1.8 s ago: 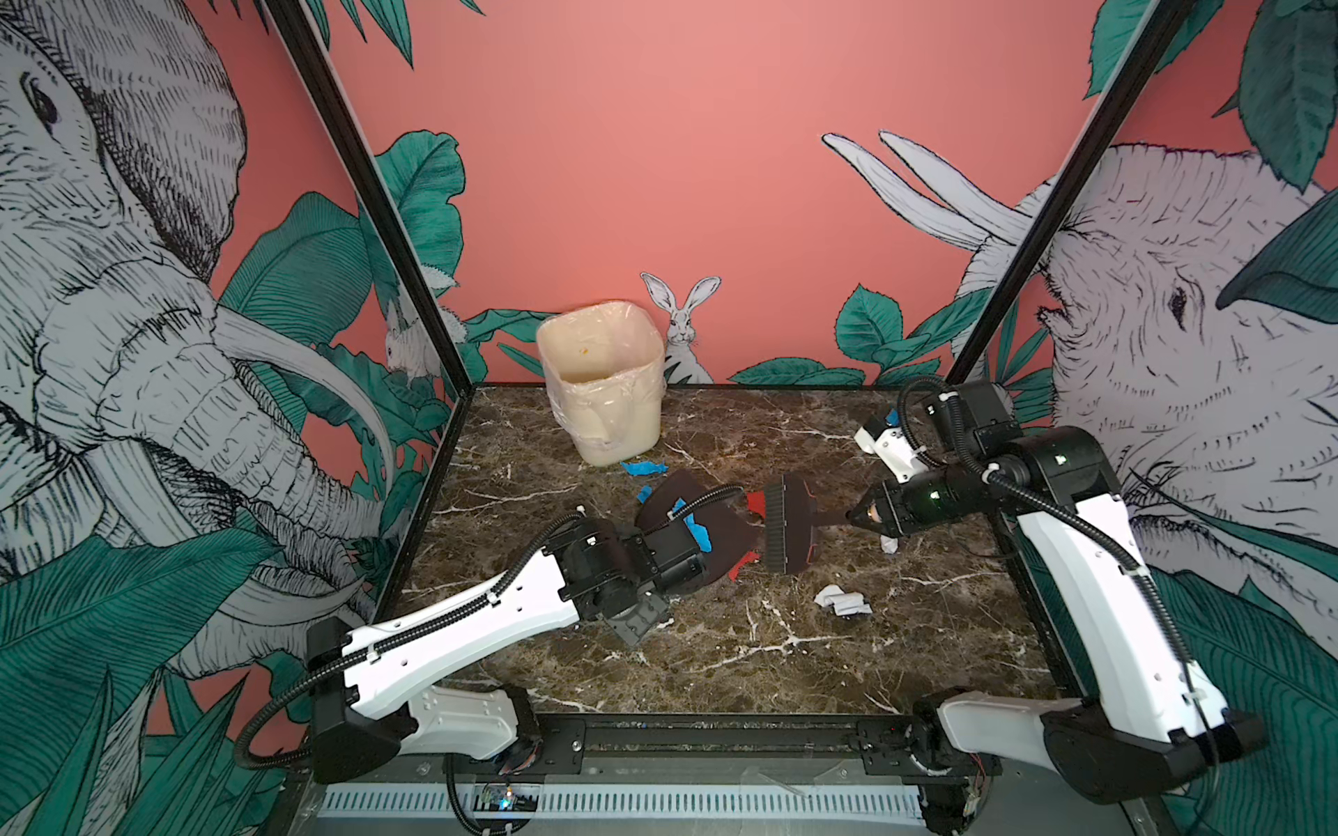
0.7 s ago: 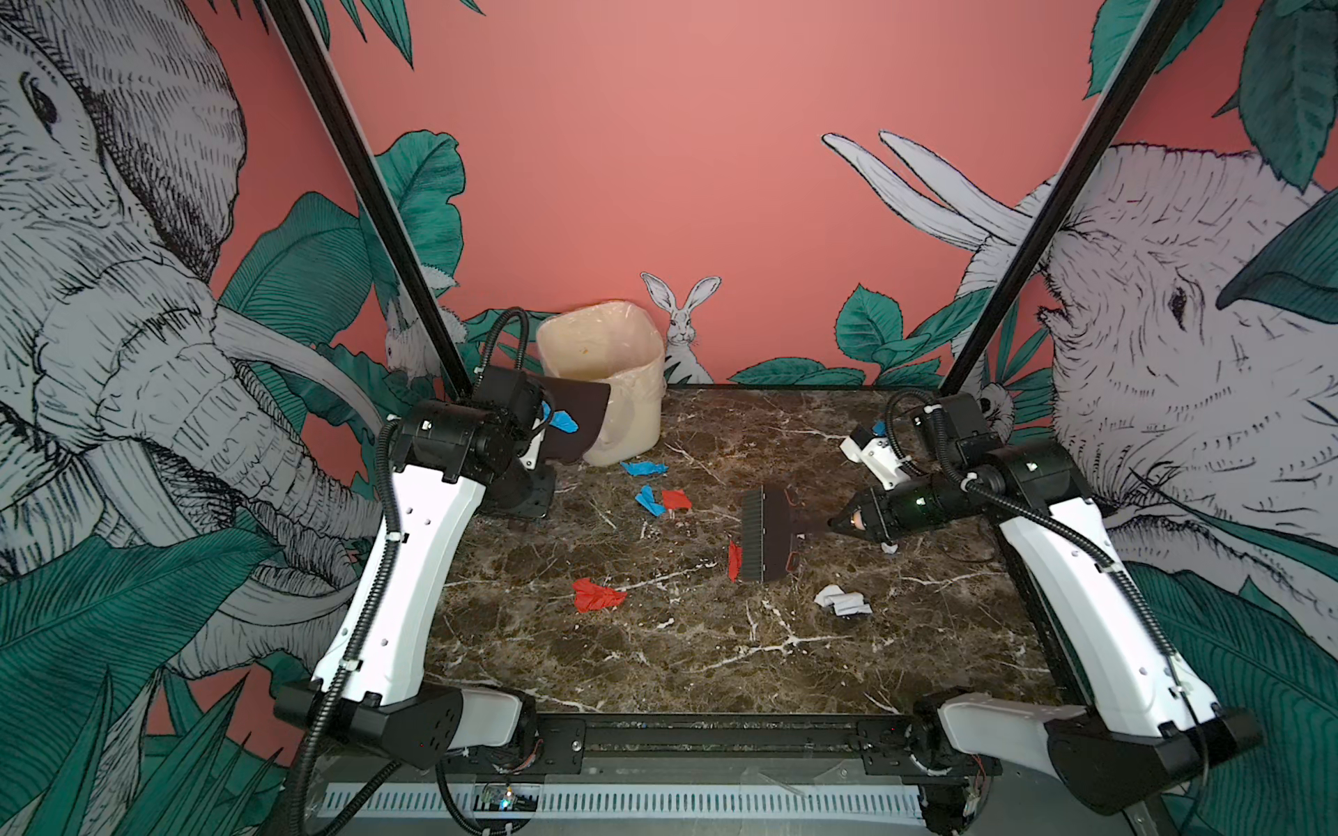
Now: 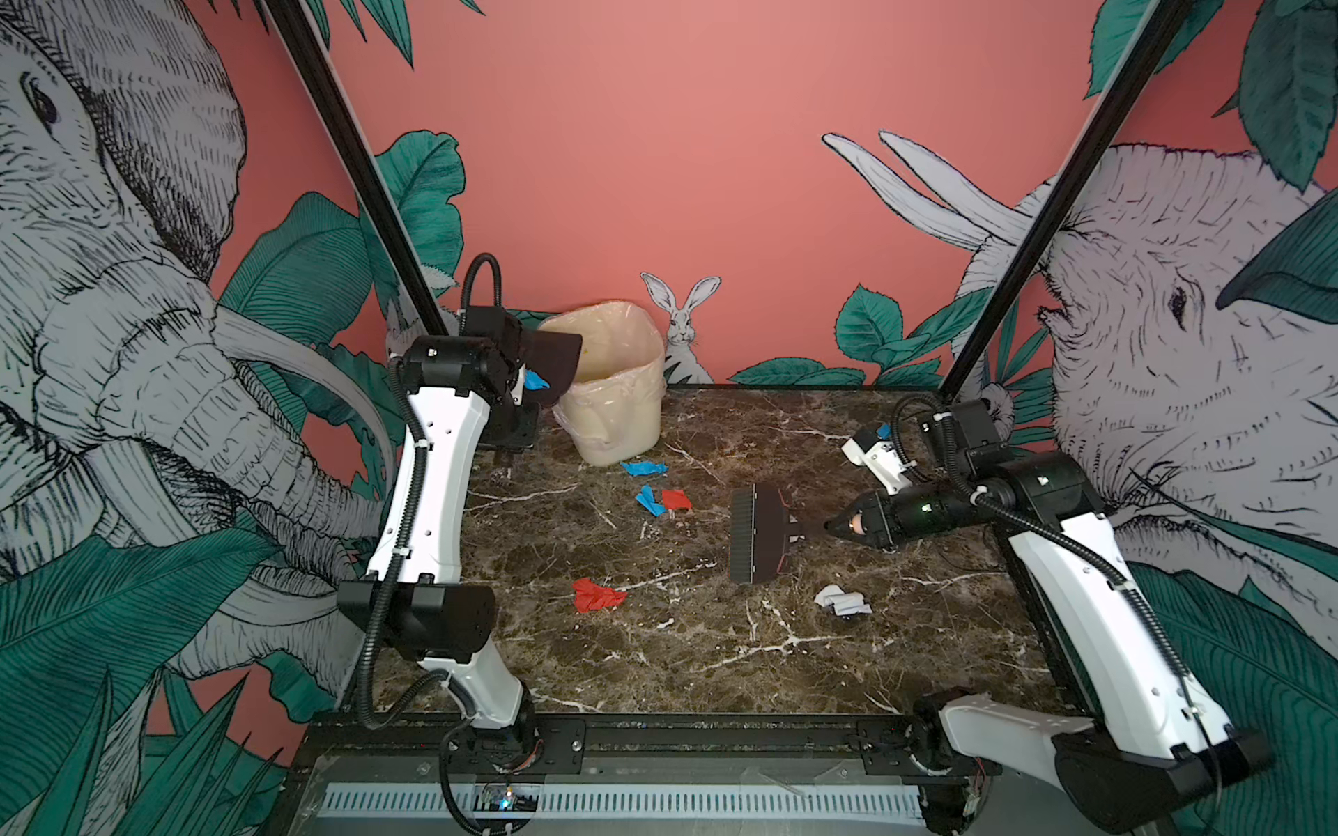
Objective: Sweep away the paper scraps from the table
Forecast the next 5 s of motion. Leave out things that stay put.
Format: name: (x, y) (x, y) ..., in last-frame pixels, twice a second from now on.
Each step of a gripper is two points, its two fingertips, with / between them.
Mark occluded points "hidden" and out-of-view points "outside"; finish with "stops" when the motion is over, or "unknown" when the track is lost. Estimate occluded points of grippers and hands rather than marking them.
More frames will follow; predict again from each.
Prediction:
dark brown dustpan: (537, 372) (536, 360) (548, 353) (559, 350) (568, 347) (581, 345) (595, 342) (599, 325) (612, 318) (680, 385) (728, 490)
dark brown hand brush: (767, 533) (761, 537) (756, 542) (752, 545) (748, 546) (744, 547) (740, 547) (740, 548) (757, 546) (833, 541) (879, 542)
blue paper scrap: (531, 380) (528, 377) (544, 375) (559, 373) hidden hidden hidden hidden hidden hidden hidden
robot's left gripper: (503, 444)/(519, 446) (497, 422)/(513, 425) (497, 406)/(512, 411) (503, 398)/(517, 405) (507, 383)/(520, 391) (516, 380)/(527, 389) (529, 367)/(536, 379) (547, 337)/(549, 350) (528, 317)/(531, 330) (590, 348)/(599, 361) (646, 528)/(653, 541)
robot's right gripper: (830, 529)/(837, 529) (827, 532)/(832, 532) (821, 538)/(827, 537) (816, 538)/(821, 538) (803, 536)/(809, 537) (798, 535)/(804, 536) (792, 531)/(798, 532) (792, 531)/(798, 532) (800, 525)/(807, 525) (857, 520)/(865, 518) (901, 537)/(911, 533)

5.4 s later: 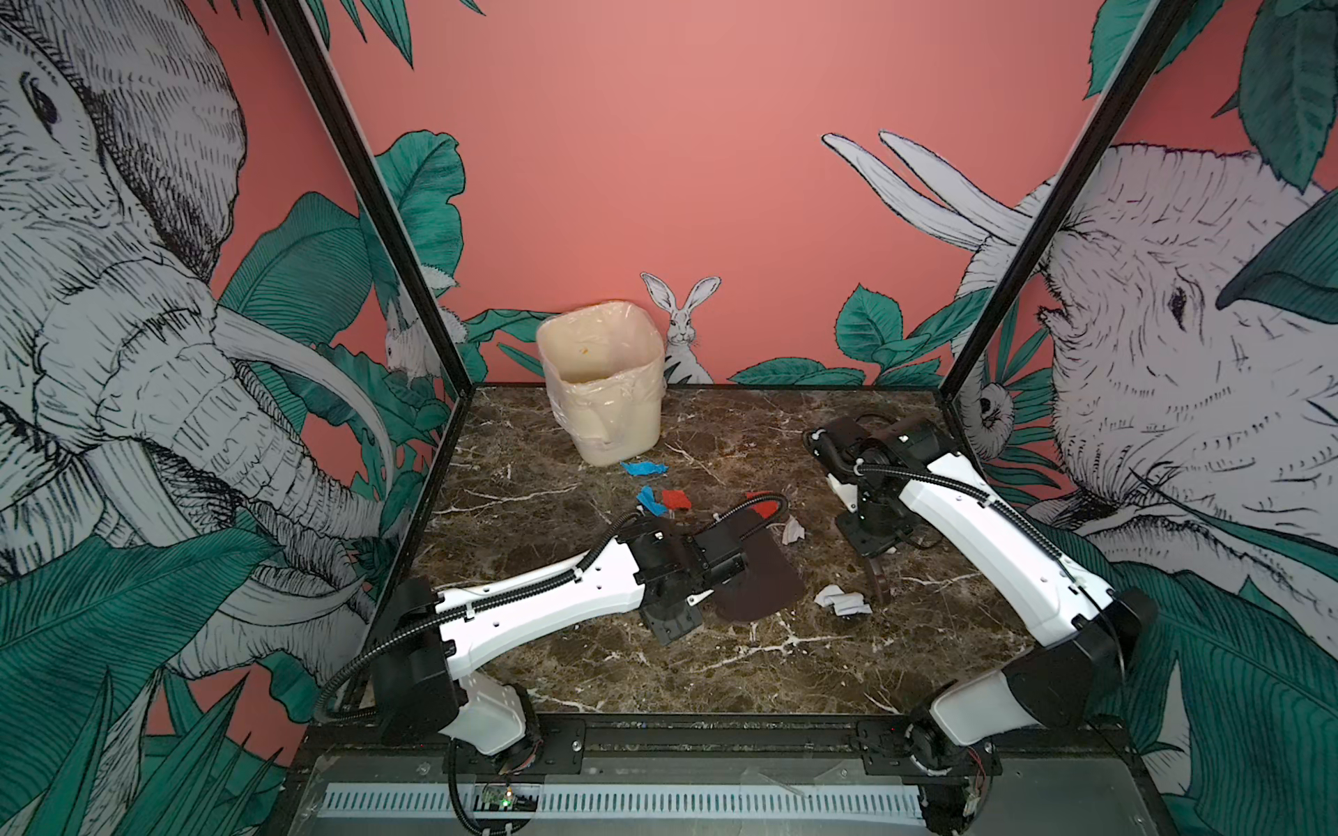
dark brown dustpan: (746, 577) (748, 629) (744, 640) (734, 637) (734, 637) (734, 637) (735, 637) (735, 637) (734, 633) (728, 601) (689, 542)
dark brown hand brush: (866, 560) (845, 577) (830, 579) (828, 579) (824, 575) (782, 600) (792, 594) (787, 590) (774, 577) (795, 533) (799, 522)
large white paper scrap: (843, 602) (826, 604) (790, 608) (790, 608) (790, 608) hidden hidden hidden hidden (705, 550) hidden
robot's left gripper: (662, 602)/(669, 616) (663, 654)/(670, 668) (660, 665)/(667, 679) (654, 658)/(661, 673) (655, 659)/(661, 673) (655, 660)/(662, 674) (657, 660)/(664, 674) (658, 660)/(665, 674) (656, 655)/(663, 670) (651, 640)/(659, 654) (615, 600)/(627, 610)
robot's right gripper: (873, 547)/(882, 543) (852, 566)/(860, 561) (842, 563)/(850, 558) (840, 567)/(848, 562) (832, 572)/(840, 567) (796, 580)/(803, 575) (814, 568)/(822, 563) (797, 574)/(804, 568) (789, 574)/(795, 568) (852, 517)/(860, 513) (849, 515)/(857, 513)

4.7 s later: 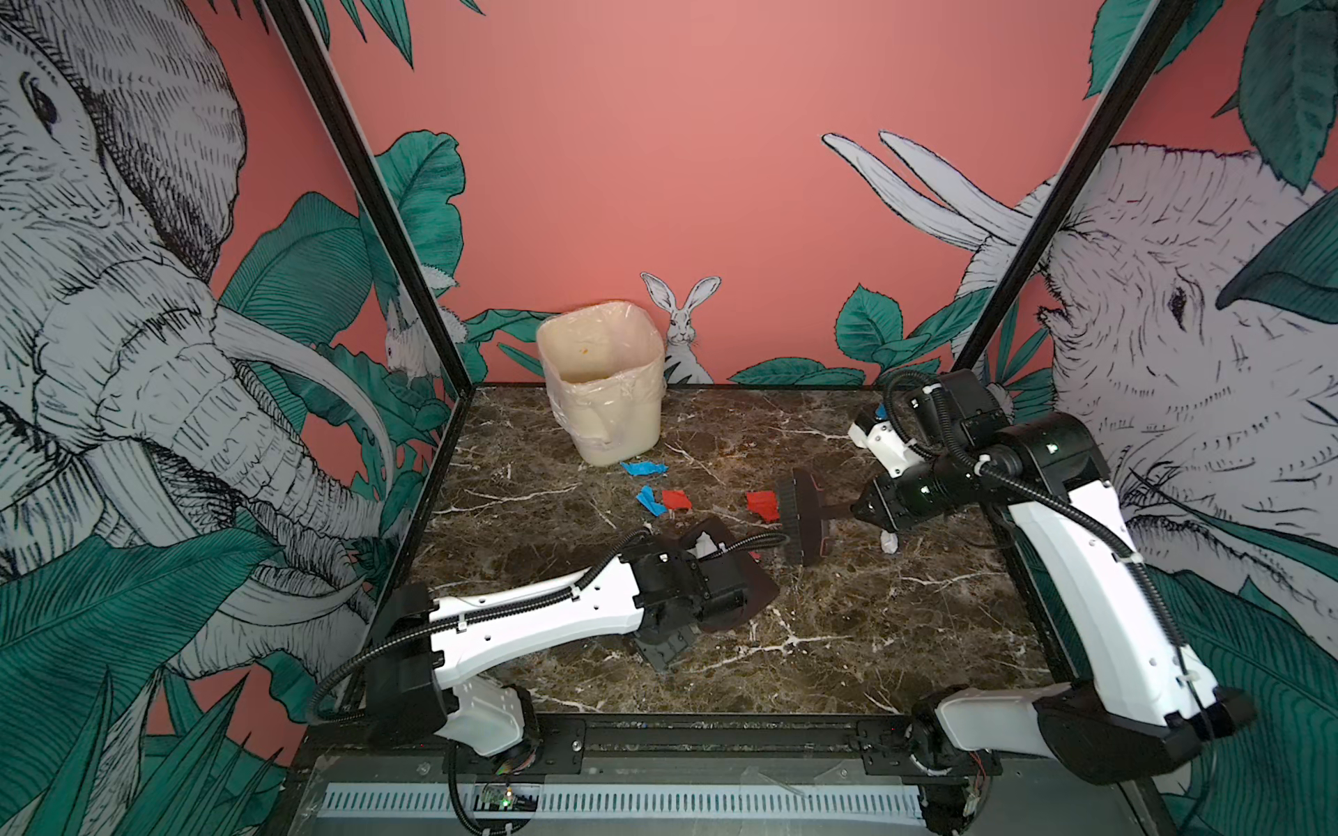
dark brown dustpan: (721, 581) (661, 508) (590, 435) (539, 399) (526, 364) (539, 354) (555, 351) (569, 344) (593, 339) (587, 310) (596, 281)
dark brown hand brush: (809, 516) (790, 527) (780, 533) (770, 545) (763, 558) (762, 565) (762, 566) (760, 568) (759, 570) (760, 571) (781, 555)
robot's left gripper: (642, 627)/(651, 640) (592, 575)/(606, 584) (533, 516)/(549, 521) (492, 478)/(509, 480) (486, 422)/(501, 424) (484, 415)/(498, 420) (496, 394)/(508, 402) (502, 361)/(511, 372) (533, 346)/(535, 359) (516, 306)/(518, 320) (516, 310)/(519, 323)
robot's right gripper: (854, 513)/(863, 511) (840, 520)/(848, 519) (830, 527)/(836, 525) (820, 536)/(827, 534) (819, 556)/(824, 555) (820, 558)/(826, 557) (820, 559)/(826, 558) (815, 561)/(821, 560) (816, 560)/(822, 559) (815, 560)/(822, 559) (825, 555)/(831, 554)

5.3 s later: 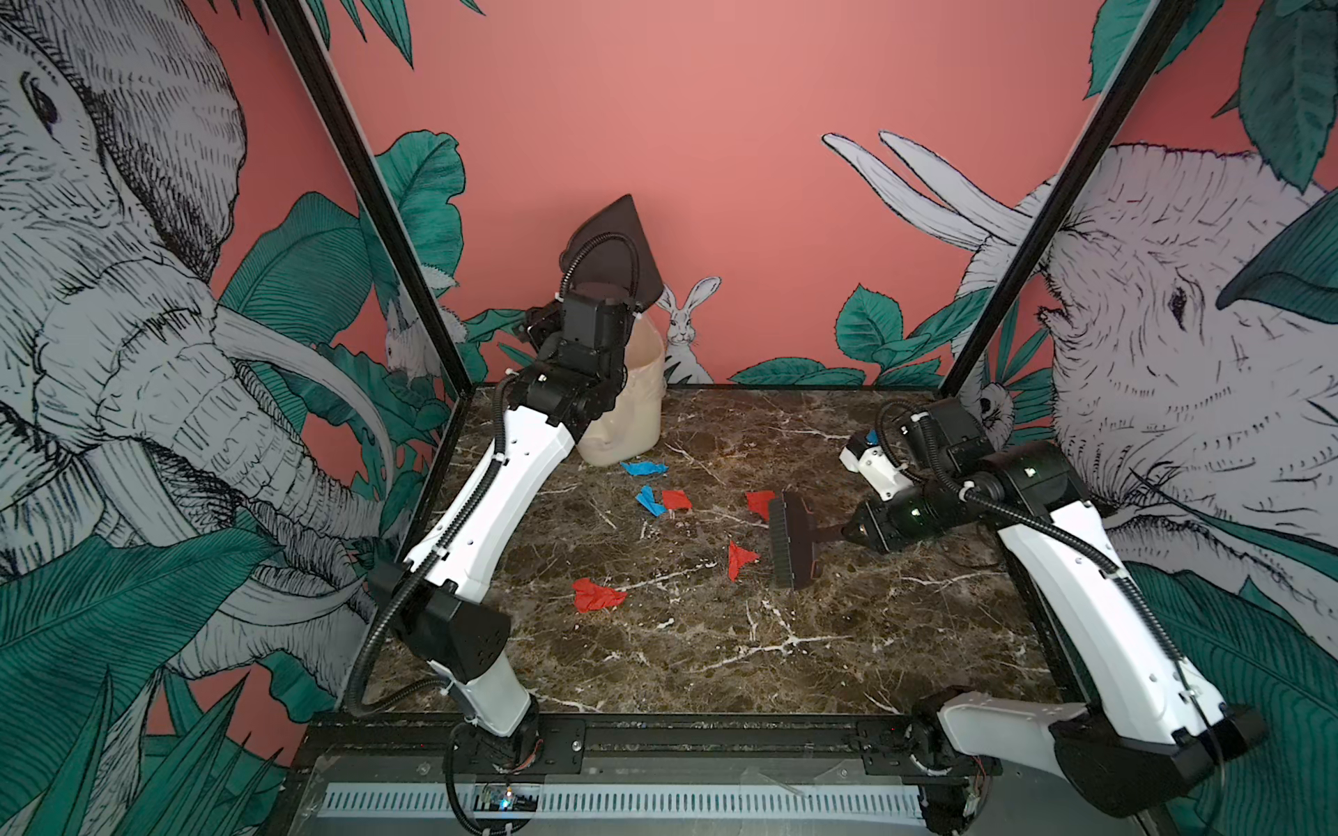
dark brown dustpan: (610, 263) (727, 376) (727, 470) (723, 512) (723, 543) (736, 585) (743, 617) (749, 644) stops
dark brown hand brush: (801, 537) (897, 512) (900, 509) (895, 527) (840, 564) (840, 566) (828, 576) (815, 584) (811, 585) (817, 591) (793, 605)
small white paper scrap: hidden (889, 537) (889, 537) (886, 548) (834, 594) (813, 598) (810, 602) (805, 607) (797, 608) (797, 608) hidden
robot's left gripper: (533, 313)/(541, 326) (648, 420)/(657, 432) (658, 531)/(668, 543) (651, 560)/(660, 571) (649, 588)/(658, 601) (654, 628)/(663, 642) (664, 662)/(672, 676) (668, 673)/(675, 688) stops
robot's right gripper: (845, 536)/(853, 534) (909, 505)/(918, 501) (901, 498)/(909, 493) (890, 520)/(897, 515) (852, 555)/(859, 549) (860, 557)/(868, 552) (842, 564)/(850, 558) (821, 575)/(828, 569) (821, 565)/(828, 558) (821, 575)/(828, 569) (805, 590)/(811, 583)

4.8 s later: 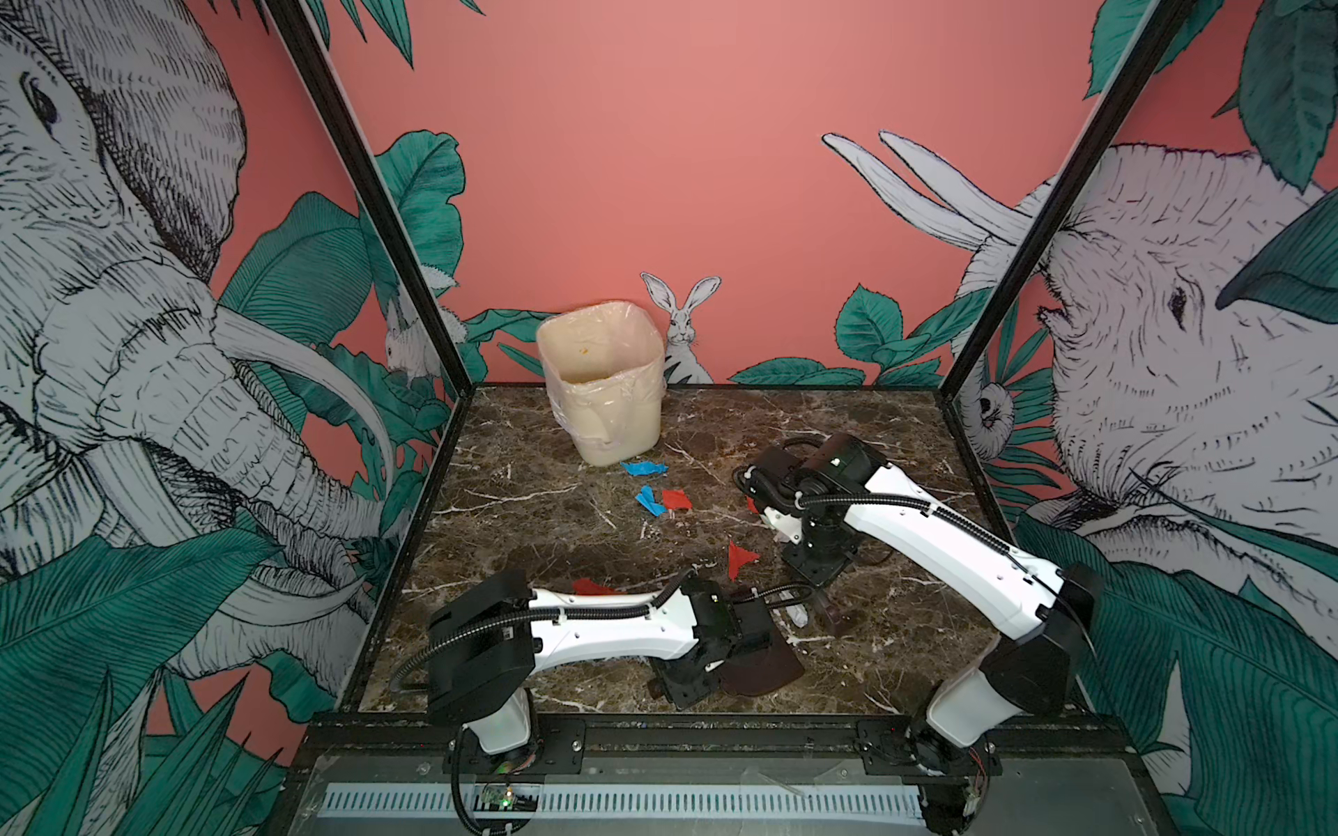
dark brown dustpan: (748, 650) (748, 650) (748, 650) (748, 650) (748, 648) (746, 632) (747, 605) (747, 589) (740, 615) (732, 642) (729, 642)
dark brown hand brush: (817, 594) (781, 610) (779, 609) (778, 605) (776, 584) (812, 541) (819, 536) (827, 531) (818, 549) (810, 567) (796, 570)
small white paper scrap: (797, 608) hidden hidden hidden hidden hidden (766, 569) (732, 574) (753, 568) (774, 563) (757, 570)
robot's left gripper: (668, 677)/(675, 691) (667, 678)/(674, 692) (667, 677)/(674, 691) (667, 677)/(674, 691) (666, 676)/(673, 690) (665, 659)/(673, 673) (668, 639)/(675, 653) (666, 636)/(674, 649) (660, 664)/(669, 677) (655, 677)/(663, 691) (654, 679)/(662, 692)
robot's right gripper: (817, 580)/(823, 574) (793, 594)/(800, 587) (815, 576)/(822, 569) (791, 598)/(797, 592) (794, 582)/(800, 575) (848, 537)/(856, 532) (847, 532)/(856, 527) (853, 527)/(862, 523) (826, 543)/(833, 537) (817, 551)/(822, 544) (792, 560)/(797, 552)

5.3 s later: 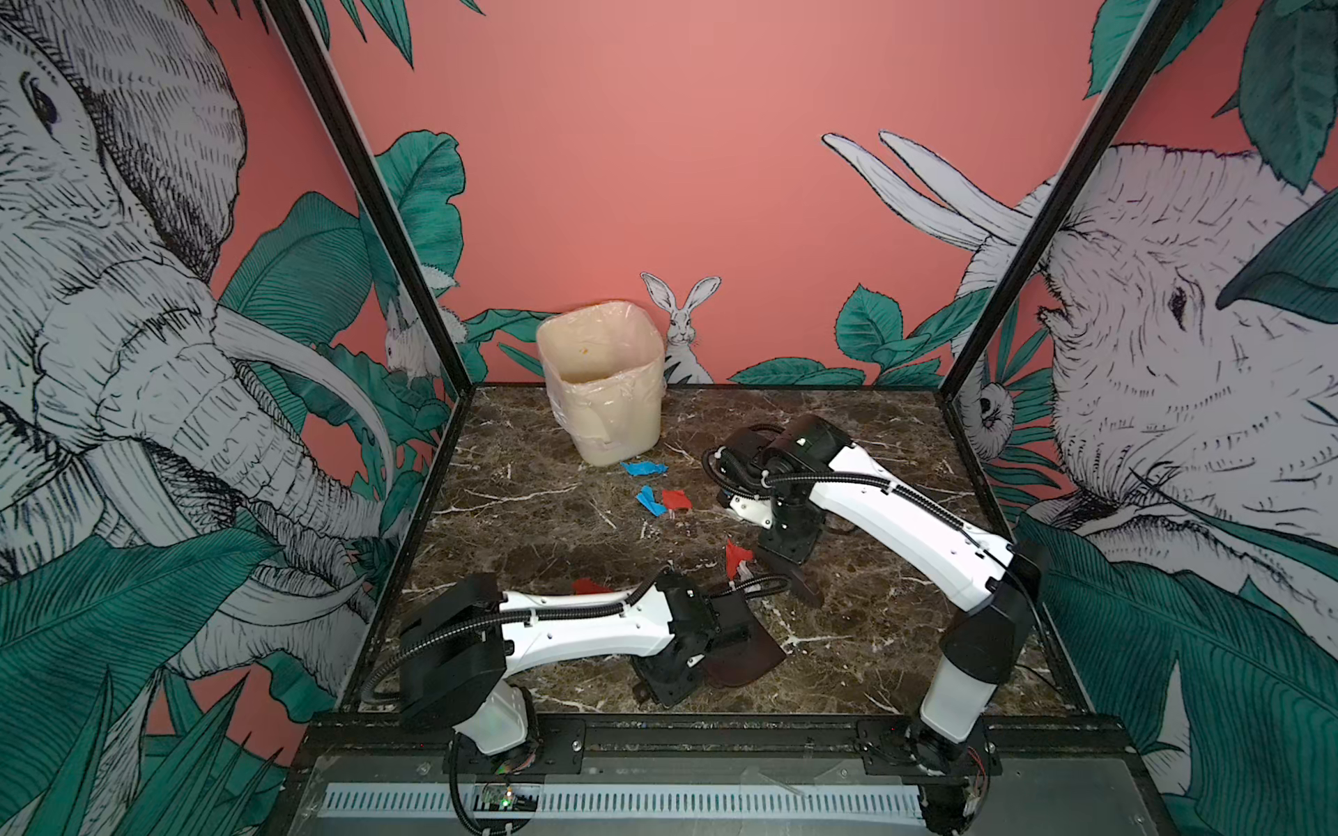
dark brown dustpan: (727, 642) (726, 632) (724, 622) (720, 591) (667, 529) (596, 477) (540, 428) (508, 372) (521, 344) (545, 339) (558, 336)
dark brown hand brush: (786, 571) (788, 557) (789, 543) (808, 533) (811, 532) (802, 534) (798, 535) (796, 538) (794, 543) (792, 550) (790, 554)
small white paper scrap: (744, 575) (727, 578) (710, 581) (704, 564) (647, 506) hidden hidden hidden hidden hidden hidden
robot's left gripper: (654, 680)/(662, 693) (648, 680)/(657, 693) (648, 671)/(657, 684) (650, 644)/(659, 656) (616, 593)/(628, 602) (550, 562)/(566, 567) (500, 516)/(516, 517) (479, 449)/(495, 450) (471, 410)/(486, 414) (495, 395)/(508, 401) (505, 379)/(517, 388)
robot's right gripper: (792, 556)/(797, 548) (766, 590)/(769, 581) (777, 566)/(781, 557) (846, 529)/(853, 523) (844, 531)/(852, 526) (838, 533)/(846, 528) (838, 531)/(846, 527) (839, 534)/(846, 530) (838, 538)/(845, 533) (836, 543)/(843, 539) (828, 545)/(835, 540)

